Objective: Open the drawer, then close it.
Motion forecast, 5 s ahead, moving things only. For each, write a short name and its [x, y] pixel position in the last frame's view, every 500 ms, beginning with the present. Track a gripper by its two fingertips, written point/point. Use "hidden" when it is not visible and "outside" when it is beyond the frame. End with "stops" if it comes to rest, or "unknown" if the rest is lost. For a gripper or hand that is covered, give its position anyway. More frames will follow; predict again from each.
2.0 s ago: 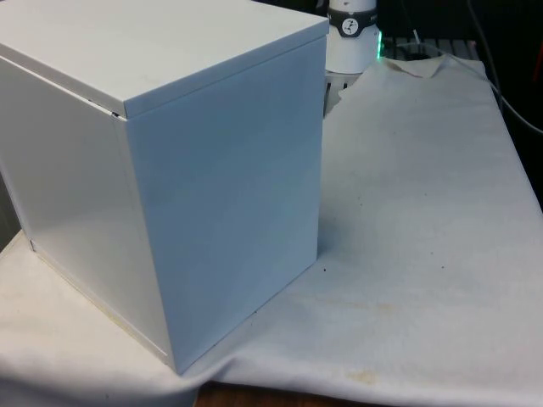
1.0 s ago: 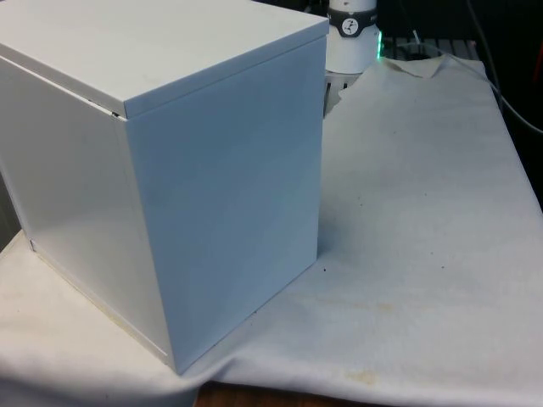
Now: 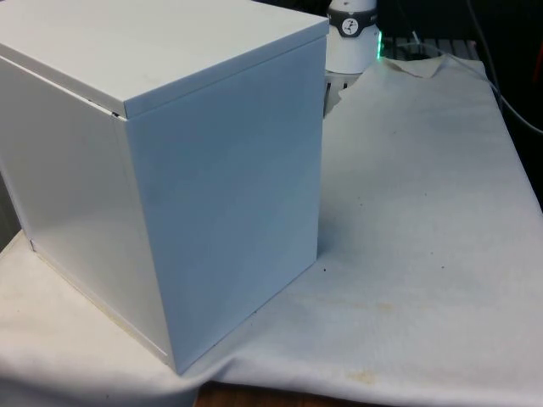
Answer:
white drawer: hidden hidden hidden hidden hidden hidden hidden hidden [176, 56] [186, 52] [196, 47]
robot gripper: outside outside outside [253, 10]/[253, 34] [252, 14]/[252, 30] [251, 17]/[251, 27] [251, 20]/[251, 26] [252, 20]/[252, 25] [255, 19]/[255, 24] [264, 16]/[264, 21] [272, 13]/[272, 18]

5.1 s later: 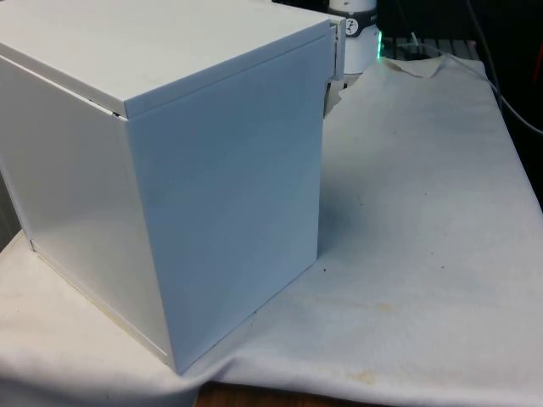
white drawer: [199, 47] [214, 41] [238, 31] [262, 23] [274, 18] [277, 20] [276, 30] [275, 42] stops
robot gripper: [273, 13]/[273, 18] [284, 8]/[284, 14] [301, 3]/[301, 8] outside outside outside [324, 2]/[324, 25] [323, 8]/[323, 40] [326, 13]/[326, 46] [320, 13]/[320, 46] [316, 17]/[316, 48]

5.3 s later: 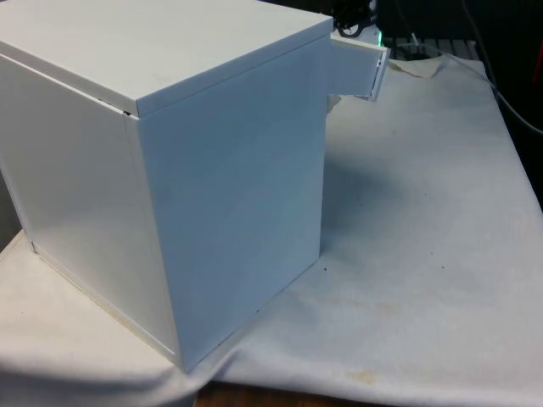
white drawer: [275, 42] [274, 41] [272, 40] [268, 40] [267, 39] [262, 36] [257, 32] [243, 32] [224, 36] [204, 45] [187, 52]
robot gripper: [313, 19]/[313, 49] [309, 16]/[310, 46] [305, 10]/[307, 42] [304, 7]/[307, 40] [311, 10]/[312, 39] [309, 8]/[309, 31] [307, 7]/[307, 22] [300, 5]/[300, 15] [288, 7]/[288, 14] [275, 12]/[275, 19] [262, 16]/[262, 24]

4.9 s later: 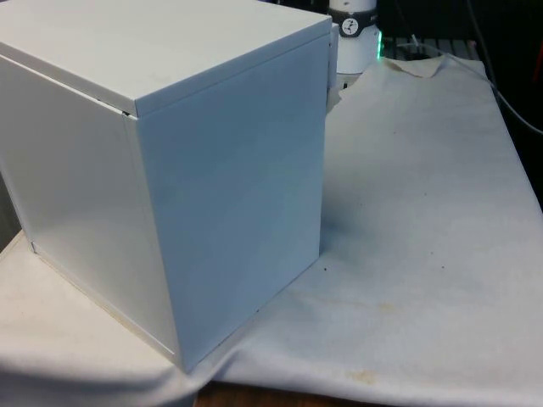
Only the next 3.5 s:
robot gripper: [265, 15]/[265, 23] [254, 16]/[254, 27] [254, 8]/[254, 30] [257, 2]/[257, 30] outside outside outside outside

